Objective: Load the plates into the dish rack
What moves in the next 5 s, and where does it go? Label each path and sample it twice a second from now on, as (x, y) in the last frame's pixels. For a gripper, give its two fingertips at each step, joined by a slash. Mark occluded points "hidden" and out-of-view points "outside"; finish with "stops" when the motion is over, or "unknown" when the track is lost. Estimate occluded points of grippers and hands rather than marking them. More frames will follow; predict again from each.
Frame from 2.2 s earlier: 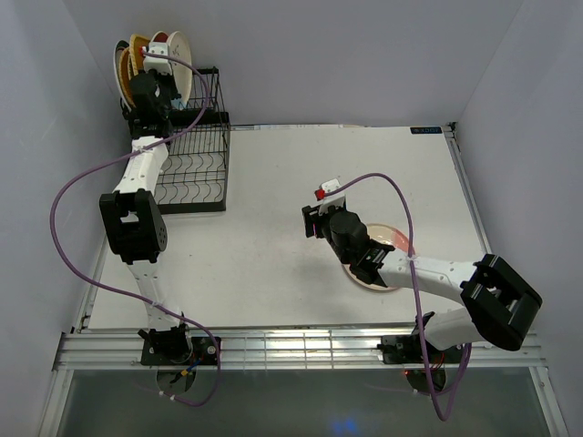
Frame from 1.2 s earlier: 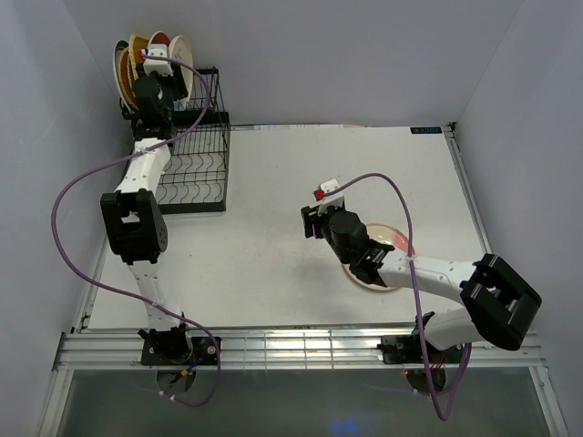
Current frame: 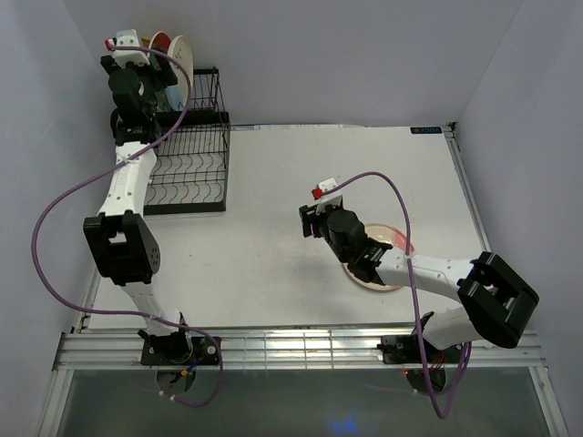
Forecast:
pink and cream plate: (379, 257) (379, 257) (379, 257) (379, 257) (379, 257) (379, 257) (379, 257) (378, 254) (371, 245) (355, 234) (333, 230)
robot's left gripper: (133, 61)/(166, 56) (113, 52)/(149, 43) (178, 109)/(208, 106) (211, 153)/(237, 154) (239, 172)/(263, 175) (240, 173)/(264, 177) (239, 173)/(264, 176) (238, 173)/(263, 176) (247, 184)/(269, 182) (263, 199)/(281, 191) (278, 219)/(293, 209)
robot's right gripper: (300, 212)/(320, 203) (300, 213)/(321, 204) (300, 218)/(323, 207) (303, 222)/(331, 209) (315, 233)/(344, 221) (329, 256)/(353, 244) (337, 262)/(348, 257) (343, 260)/(344, 260) (337, 253)/(338, 253) (322, 242)/(323, 242) (304, 242)/(304, 242)

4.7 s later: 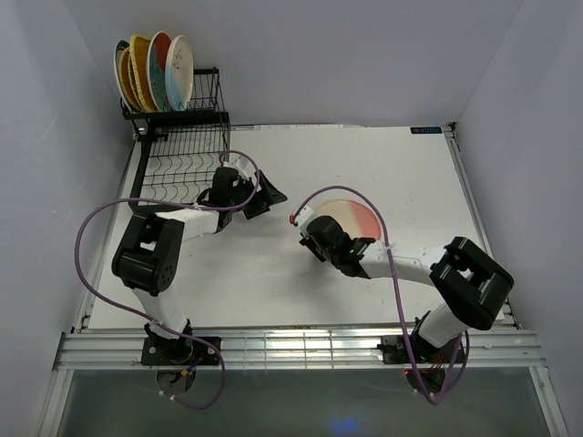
pink and cream plate: (346, 230) (323, 230) (309, 228) (309, 225) (305, 221) (293, 205) (271, 157) (243, 90) (197, 70) (177, 49) (194, 63)
robot's left gripper: (270, 208)/(286, 198) (281, 220)/(296, 209) (285, 221)/(295, 214) (289, 211)/(291, 210) (288, 211)/(290, 210) (274, 195)/(277, 195) (261, 146)/(265, 147) (225, 77)/(230, 78) (182, 63)/(186, 63) (161, 45)/(166, 45) (179, 57)/(183, 57)
robot's right gripper: (316, 242)/(316, 241) (290, 241)/(291, 241) (281, 243)/(281, 243) (281, 239)/(282, 238) (277, 248)/(294, 226) (298, 236)/(321, 218) (310, 231)/(336, 216) (309, 234)/(334, 219) stops

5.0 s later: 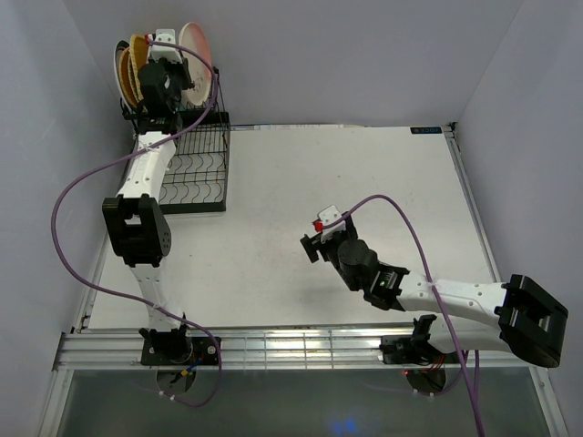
robot's left gripper: (179, 57)/(183, 57) (176, 52)/(180, 53) (173, 51)/(177, 51) (178, 63)/(182, 63) (179, 65)/(183, 65) (181, 70)/(186, 70) (178, 77)/(193, 77) (164, 69)/(186, 67) (148, 89)/(178, 85) (171, 151)/(199, 146) (156, 101)/(182, 98)

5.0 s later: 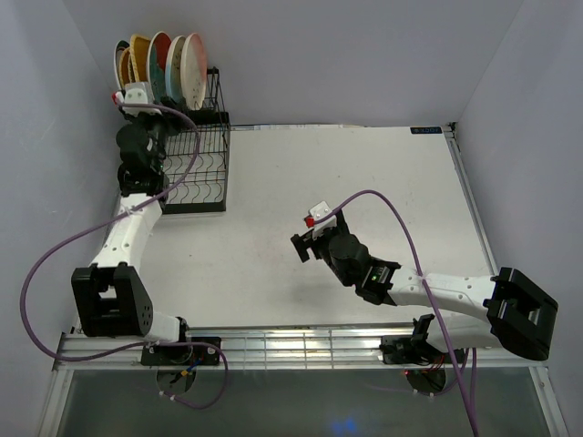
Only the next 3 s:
robot's left gripper: (156, 101)/(182, 98) (161, 73)/(181, 72) (163, 62)/(184, 62) (173, 99)/(197, 98) (177, 155)/(206, 158) (186, 196)/(214, 200) (180, 202)/(209, 207)
robot's right gripper: (295, 234)/(321, 217) (294, 234)/(321, 217) (295, 232)/(321, 215) (296, 231)/(323, 214) (300, 234)/(327, 217) (309, 233)/(337, 217) (309, 237)/(336, 219)

